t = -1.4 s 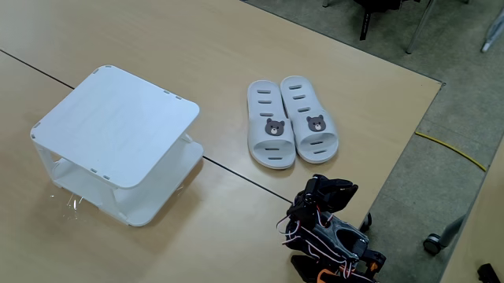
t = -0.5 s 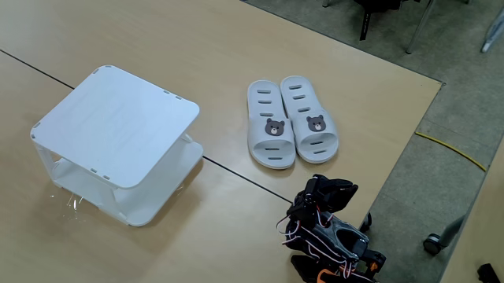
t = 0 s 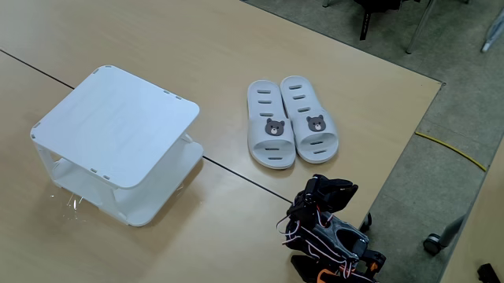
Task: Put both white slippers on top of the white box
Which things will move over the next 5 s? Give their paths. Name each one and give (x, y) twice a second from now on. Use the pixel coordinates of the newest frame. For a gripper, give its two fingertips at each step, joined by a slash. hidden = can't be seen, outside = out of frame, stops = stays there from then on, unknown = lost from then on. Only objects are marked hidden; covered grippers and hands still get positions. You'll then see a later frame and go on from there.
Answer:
white slipper with bear face: (270, 125) (270, 125) (270, 125) (270, 125) (270, 125) (270, 125) (270, 125) (269, 119) (277, 62) (244, 48) (195, 65)
black robot gripper: (358, 186)/(353, 183) (307, 183)/(304, 183) (257, 180)/(255, 183) (220, 174)/(220, 180) (239, 155)/(239, 166) (258, 136)/(258, 152) (273, 118)/(272, 139) (271, 110)/(272, 128) (280, 56)/(279, 68) (254, 44)/(256, 57) (210, 61)/(216, 77)

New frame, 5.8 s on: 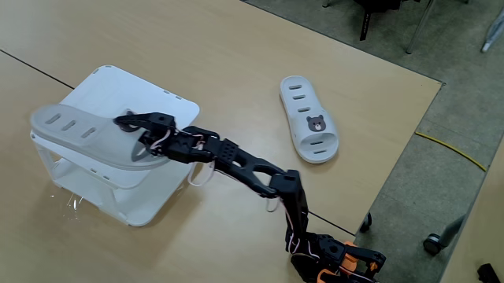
black robot gripper: (113, 120)/(133, 145) (104, 120)/(123, 144) (102, 121)/(122, 147) (104, 122)/(124, 151) (123, 123)/(134, 149) (166, 122)/(171, 147) (189, 140)/(191, 156) (206, 164)/(205, 169) (235, 165)/(236, 171) (263, 152)/(262, 162) (291, 139)/(288, 152)

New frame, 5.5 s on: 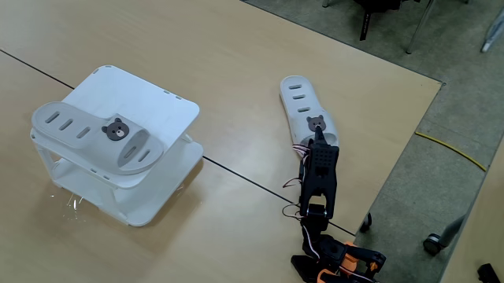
white slipper with bear face: (309, 120) (308, 117) (312, 101) (319, 71) (320, 50) (282, 49) (204, 79) (164, 98) (140, 94) (136, 97) (138, 101)
black robot gripper: (318, 126)/(313, 142) (313, 110)/(311, 128) (316, 93)/(314, 105) (321, 61)/(319, 72) (320, 40)/(319, 55) (281, 36)/(284, 53) (206, 62)/(214, 81) (166, 82)/(177, 103) (140, 79)/(151, 102) (135, 81)/(146, 106) (135, 85)/(146, 110)

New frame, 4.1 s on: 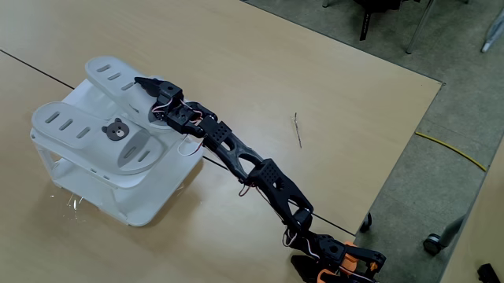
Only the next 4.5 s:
white slipper with bear face: (135, 94) (137, 97) (139, 101) (142, 103) stops
black robot gripper: (135, 79)/(146, 102) (135, 82)/(146, 107) (136, 86)/(147, 112) (141, 90)/(152, 118) (151, 94)/(162, 124) (189, 72)/(190, 88) (252, 83)/(255, 88) (317, 142)/(317, 142) (352, 184)/(347, 180) (357, 188)/(352, 184)

